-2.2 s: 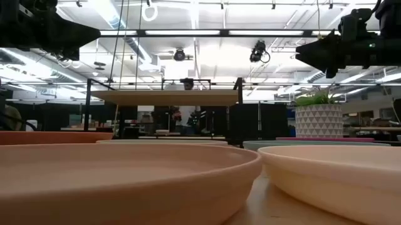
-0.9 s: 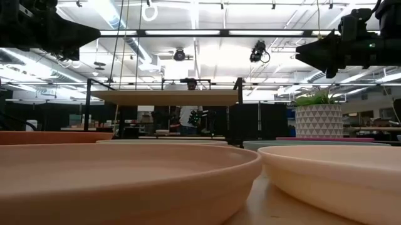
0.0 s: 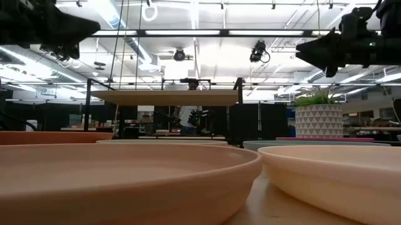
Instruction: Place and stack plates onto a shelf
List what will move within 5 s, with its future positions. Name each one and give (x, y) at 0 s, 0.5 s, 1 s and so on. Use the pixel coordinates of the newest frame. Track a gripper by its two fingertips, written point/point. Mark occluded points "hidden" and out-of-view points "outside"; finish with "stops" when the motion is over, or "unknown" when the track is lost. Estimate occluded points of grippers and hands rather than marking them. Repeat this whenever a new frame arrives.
orange plate: (49, 140) (49, 140) (49, 140) (49, 140) (49, 140) (49, 140) (49, 140) (45, 131) (36, 109) (127, 31) (155, 46)
robot's left gripper: (99, 25)/(98, 24) outside (107, 5)/(107, 3) (113, 45)/(112, 39) (87, 71)/(87, 63) (49, 111)/(51, 109) (49, 137)/(50, 142) (30, 147)/(30, 150) (30, 93)/(30, 93) outside (158, 42)/(159, 42)
robot's right gripper: (295, 49)/(295, 55) (295, 45)/(295, 52) (288, 43)/(287, 50) (272, 51)/(270, 57) (261, 58)/(259, 61) (260, 58)/(257, 62) (259, 61)/(256, 65) stops

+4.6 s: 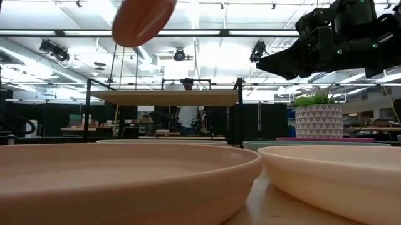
orange plate: (145, 15) (157, 54) (159, 75) (145, 80) (137, 83) stops
robot's left gripper: outside (160, 52)/(160, 52) (160, 70)/(160, 70) (139, 79)/(139, 79) (134, 75)/(134, 76) (157, 42)/(157, 42) (82, 58)/(67, 44) (13, 113)/outside outside outside outside

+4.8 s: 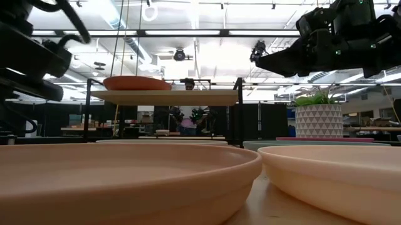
dark green plate: hidden hidden (119, 24) (139, 41) (145, 54) (143, 65) (140, 76) (138, 80) stops
robot's left gripper: outside outside (97, 29)/(98, 29) (119, 33)/(119, 33) (116, 66)/(116, 66) (112, 72)/(116, 71) (157, 30)/(158, 26) (160, 39)/(155, 33) (137, 74)/(133, 69) stops
robot's right gripper: (258, 61)/(255, 64) (258, 61)/(255, 64) (258, 60)/(255, 63) (258, 60)/(255, 63) (258, 60)/(255, 63) (259, 60)/(256, 63) (260, 62)/(256, 66) (261, 99)/(260, 98) (312, 124)/(310, 122) (336, 133)/(330, 129) (346, 154)/(339, 148)

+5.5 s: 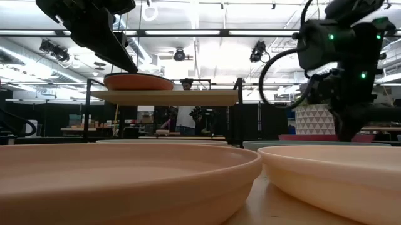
magenta plate: (326, 141) (306, 91) (264, 51) (222, 37) (188, 32) (178, 42) (167, 52) (169, 47) (167, 34) (165, 34) (163, 33)
robot's left gripper: (136, 71)/(131, 66) (144, 36)/(141, 31) (121, 24)/(116, 18) (105, 10)/(101, 4) (106, 6)/outside (92, 18)/(89, 14) (127, 26)/(123, 32) (138, 21)/(130, 34) (142, 22)/(134, 33) (138, 28)/(135, 32) (139, 33)/(137, 36)
robot's right gripper: (342, 143)/(342, 143) (319, 89)/(318, 88) (279, 42)/(279, 42) (232, 23)/(232, 23) (195, 28)/(195, 28) (174, 51)/(174, 51) (186, 58)/(186, 57) (189, 58)/(189, 57) (192, 39)/(192, 38) (190, 35)/(189, 35) (185, 22)/(181, 16)

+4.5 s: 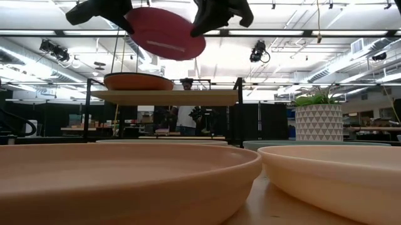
magenta plate: (165, 34) (163, 33) (151, 49) (138, 65) (141, 68) (140, 73) (139, 77) stops
grey-green plate: (316, 150) (316, 150) (316, 150) (316, 150) (316, 150) (316, 150) (316, 150) (316, 150) (317, 150) (318, 150) (284, 113)
robot's left gripper: (138, 28)/(135, 32) (139, 33)/(137, 36) (125, 49)/(123, 52) (123, 58)/(120, 61) (129, 48)/(125, 53) (137, 40)/(134, 40) (122, 46)/(113, 39) (102, 67)/(89, 58) (97, 62)/(83, 53) (97, 62)/(84, 53) (101, 59)/(88, 50)
robot's right gripper: (190, 35)/(189, 35) (185, 22)/(181, 16) outside outside outside outside (252, 62)/(242, 65) (280, 124)/(273, 124) (292, 145)/(286, 143) (292, 148)/(291, 148) (265, 106)/(265, 106)

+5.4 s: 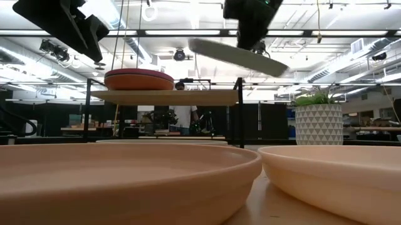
grey-green plate: (238, 57) (206, 38) (200, 62) (205, 80) (206, 86) stops
beige plate: (162, 148) (162, 148) (162, 148) (162, 148) (162, 148) (162, 148) (162, 148) (162, 148) (165, 148) (173, 120) (184, 66)
robot's left gripper: (100, 60)/(86, 52) (101, 60)/(88, 52) (101, 60)/(88, 52) (101, 60)/(88, 52) (101, 60)/(88, 51) (103, 60)/(91, 52) (85, 73)/(72, 66) (90, 73)/(78, 67) (90, 72)/(79, 65) stops
robot's right gripper: (233, 62)/(233, 62) (215, 43)/(215, 43) (208, 66)/(209, 67) (214, 79)/(215, 79) (213, 78)/(215, 79) (205, 40)/(205, 42) (208, 51)/(205, 53) (232, 106)/(225, 105) (228, 144)/(218, 139) (225, 158)/(220, 155) (226, 95)/(225, 94)

